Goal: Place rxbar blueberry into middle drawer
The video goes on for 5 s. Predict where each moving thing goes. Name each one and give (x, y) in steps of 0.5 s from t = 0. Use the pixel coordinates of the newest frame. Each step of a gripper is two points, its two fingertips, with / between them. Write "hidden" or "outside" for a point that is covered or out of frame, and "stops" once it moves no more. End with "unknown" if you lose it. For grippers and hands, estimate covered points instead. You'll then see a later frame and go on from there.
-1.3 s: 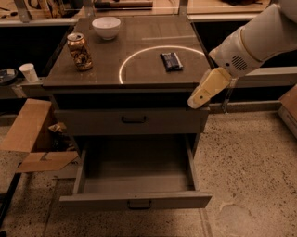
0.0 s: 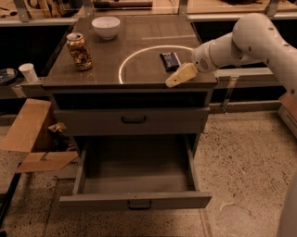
dark blue rxbar wrapper: (171, 62) (171, 62) (171, 62) (171, 62) (171, 62) (171, 62) (171, 62) (169, 59) (168, 56) (166, 52) (163, 47)
robot gripper with yellow fingers: (168, 84)/(193, 52) (167, 83)/(193, 52) (163, 78)/(189, 52) (160, 73)/(186, 51) (158, 72)/(183, 51) (156, 71)/(181, 52) (155, 69)/(179, 51) (156, 63)/(174, 49) (158, 57)/(169, 47) (158, 51)/(165, 44) (154, 47)/(161, 37)

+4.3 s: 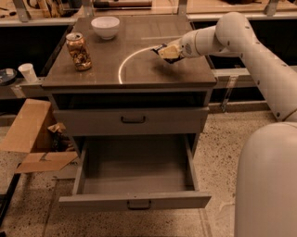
dark blue rxbar wrapper: (167, 53) (164, 48) (162, 48) (161, 57) (159, 80) (157, 87) (155, 87) (161, 110) (169, 144) (169, 151) (169, 159)
robot gripper with yellow fingers: (159, 53)/(166, 46) (155, 48)/(162, 40) (155, 49)/(161, 37) (155, 59)/(160, 46) (153, 85)/(158, 71) (149, 91)/(154, 77) (148, 92)/(152, 77) (153, 114)/(157, 99) (163, 149)/(168, 135) (162, 155)/(167, 142) (162, 162)/(166, 149)

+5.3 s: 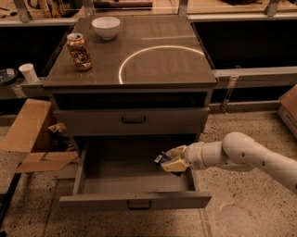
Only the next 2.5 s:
dark blue rxbar wrapper: (169, 163) (166, 167) (162, 170) (160, 169) (159, 173) (158, 178)
robot gripper with yellow fingers: (161, 166)/(166, 154) (159, 169)/(164, 159) (155, 172)/(160, 162) (154, 169)/(159, 161) (157, 174)/(166, 156) (160, 179)/(173, 151)

